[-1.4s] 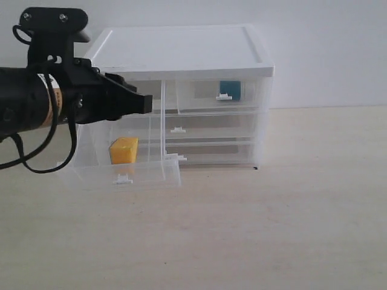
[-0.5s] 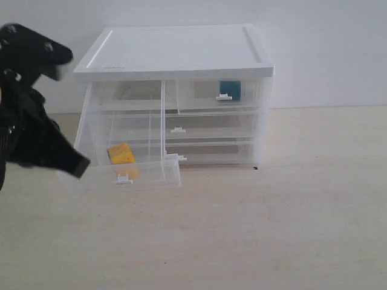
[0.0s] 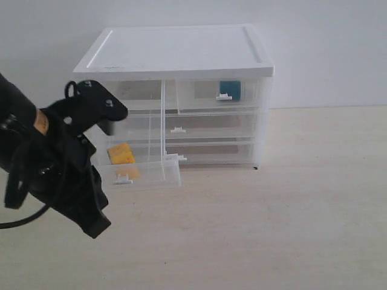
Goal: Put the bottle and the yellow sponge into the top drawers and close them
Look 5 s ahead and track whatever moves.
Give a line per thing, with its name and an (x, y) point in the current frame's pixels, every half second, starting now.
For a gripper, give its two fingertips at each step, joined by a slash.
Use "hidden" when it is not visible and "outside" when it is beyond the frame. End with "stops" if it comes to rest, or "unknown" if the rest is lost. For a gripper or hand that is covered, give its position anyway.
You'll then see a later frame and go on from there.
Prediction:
yellow sponge: (123, 161) (122, 148) (120, 136) (119, 123) hidden hidden hidden hidden hidden (138, 87) (138, 87)
small clear plastic drawer: (122, 144) (122, 136) (122, 127) (123, 119) (126, 108) (128, 105) (128, 105) (128, 105) (130, 103) (132, 98) (132, 96)
robot's left gripper: (101, 204)/(102, 206) (111, 181)/(113, 183) (106, 159)/(108, 161) (117, 128)/(119, 130) (122, 103)/(124, 105) (130, 83)/(132, 85) (134, 95)/(135, 97) (137, 109)/(139, 109) (140, 112)/(142, 112) (135, 101)/(137, 102) (110, 79)/(112, 80)

